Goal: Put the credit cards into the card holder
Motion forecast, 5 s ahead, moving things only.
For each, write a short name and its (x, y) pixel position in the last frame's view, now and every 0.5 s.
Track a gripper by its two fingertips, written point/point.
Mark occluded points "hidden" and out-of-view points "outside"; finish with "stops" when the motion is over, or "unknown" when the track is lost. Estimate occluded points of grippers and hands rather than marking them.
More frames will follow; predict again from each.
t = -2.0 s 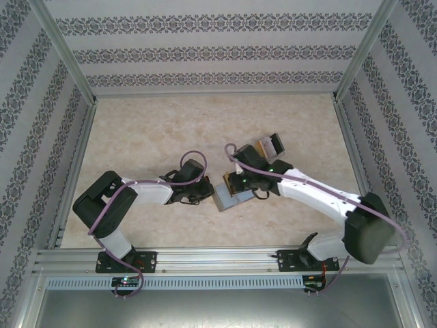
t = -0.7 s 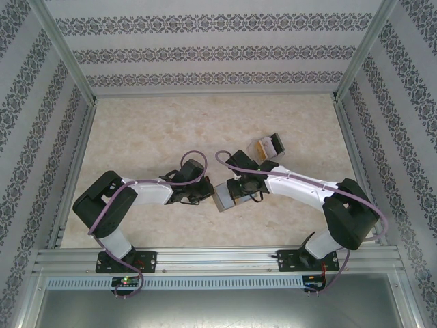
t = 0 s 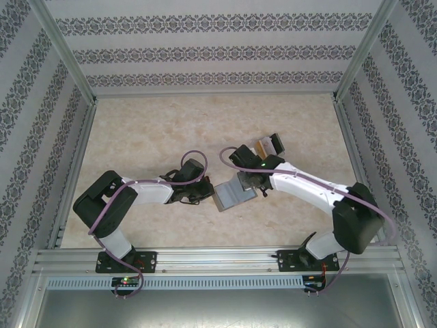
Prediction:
orange card with black stripe: hidden (234, 184) (247, 187) (243, 187) (239, 187) (234, 190) (230, 191) (229, 191) (225, 191) stops
robot's left gripper: (213, 193)/(213, 193) (217, 189)/(217, 189) (217, 184)/(220, 184) (213, 188)/(218, 187) (215, 189)/(218, 189) (215, 190)/(217, 189) (215, 190)/(217, 189) (214, 190)/(217, 189) (213, 190)/(215, 190) (204, 186)/(210, 184) (203, 183)/(210, 181)
robot's right gripper: (253, 177)/(253, 177) (236, 183)/(236, 183) (248, 186)/(248, 186) (246, 184)/(246, 184) (242, 186)/(242, 186) (238, 190)/(238, 190) (232, 190)/(232, 190) (238, 186)/(242, 188) (231, 190)/(231, 190) (254, 152)/(263, 154) (275, 135)/(289, 141)

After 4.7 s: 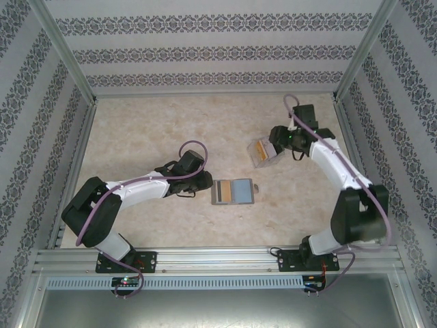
white card with pink pattern: (268, 148) (261, 150) (254, 151) (248, 153) (249, 154) (249, 154) (249, 154) (250, 154) stops
clear card stand with cards: (266, 150) (259, 152) (252, 154) (247, 155) (247, 155) (247, 155) (248, 155) (250, 155) (252, 155) stops
robot's right gripper: (273, 137)/(287, 142) (269, 138)/(280, 144) (249, 145)/(259, 151) (247, 138)/(258, 137) (248, 150)/(256, 148) (248, 152)/(255, 149) (250, 150)/(257, 147) (253, 150)/(258, 147) (254, 149)/(258, 148) stops

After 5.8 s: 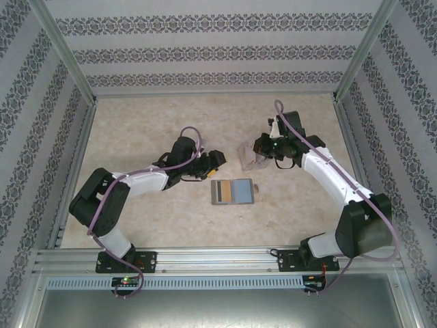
white card with pink pattern: (252, 153) (245, 152) (238, 151) (226, 163) (227, 190) (232, 190) (233, 190) (234, 190) stops
robot's left gripper: (217, 168)/(226, 161) (231, 156)/(235, 151) (233, 150)/(233, 150) (222, 162)/(222, 162) (223, 185)/(223, 185) (227, 188)/(227, 188) (228, 188)/(228, 188) (228, 188)/(228, 188) (228, 186)/(228, 186) (229, 187)/(229, 187) (232, 188)/(232, 188)
robot's right gripper: (255, 148)/(255, 148) (245, 152)/(245, 152) (245, 151)/(245, 151) (245, 167)/(248, 169) (246, 189)/(249, 190) stops

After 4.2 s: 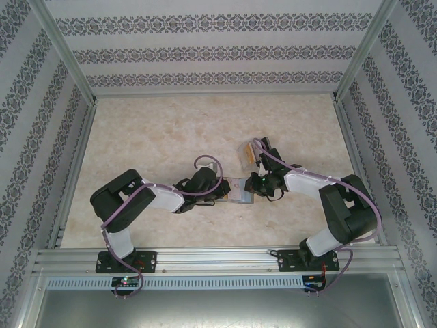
robot's left gripper: (229, 187)/(229, 187) (228, 188)/(228, 188) (233, 188)/(233, 188) (225, 187)/(225, 187) (227, 186)/(228, 186) (228, 186)/(228, 186) (228, 186)/(228, 186) (230, 185)/(230, 185) (234, 185)/(234, 185) (236, 185)/(238, 184) (233, 187)/(235, 186)
robot's right gripper: (247, 190)/(250, 191) (247, 189)/(250, 190) (247, 188)/(251, 190) (248, 188)/(251, 190) (249, 188)/(252, 189) (249, 187)/(252, 189) (249, 187)/(253, 189) (250, 187)/(254, 188) (250, 187)/(254, 189) (251, 187)/(256, 189) (256, 189)/(260, 191)

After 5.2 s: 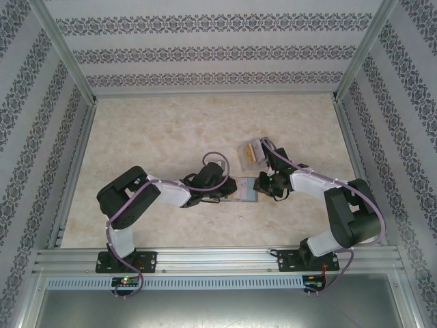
robot's left gripper: (235, 187)/(236, 186) (225, 188)/(230, 186) (231, 182)/(235, 181) (232, 189)/(235, 189) (236, 191)/(238, 190) (241, 190)/(244, 190) (229, 186)/(235, 186) (224, 184)/(230, 183) (220, 189)/(226, 188) stops
robot's right gripper: (256, 189)/(260, 191) (256, 189)/(260, 191) (256, 189)/(260, 191) (256, 189)/(260, 191) (256, 189)/(260, 191) (256, 189)/(260, 191) (256, 188)/(261, 190) (246, 185)/(249, 185) (238, 187)/(240, 188) (238, 186)/(240, 187) (241, 184)/(242, 185)

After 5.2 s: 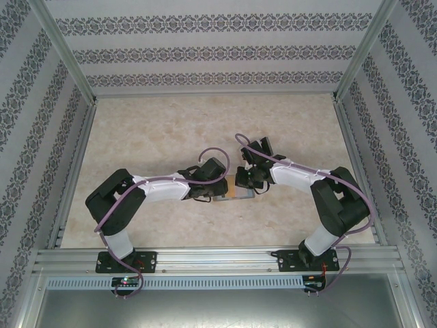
grey card holder wallet: (233, 187) (225, 188) (224, 188) (223, 188) (223, 188) (226, 188) (227, 188) stops
orange card with black stripe: (228, 187) (220, 188) (218, 188) (217, 188) (215, 188) (217, 187) (218, 187) stops
white card with pink pattern: (241, 186) (233, 186) (232, 187) (231, 187) (230, 187) (233, 187) (236, 187) stops
robot's left gripper: (217, 188)/(224, 187) (209, 189)/(220, 188) (197, 188)/(209, 184) (200, 188)/(209, 185) (201, 188)/(208, 185) (205, 186)/(210, 184) (206, 186)/(212, 184) (207, 186)/(213, 183) (208, 186)/(215, 183) (208, 186)/(218, 182) (209, 186)/(219, 183)
robot's right gripper: (238, 184)/(239, 184) (234, 184)/(235, 184) (227, 185)/(228, 185) (222, 186)/(223, 186) (218, 186)/(220, 186) (224, 186)/(226, 186) (229, 185)/(232, 185) (243, 182)/(249, 183) (240, 186)/(244, 187) (246, 182)/(254, 184) (252, 187)/(256, 188)

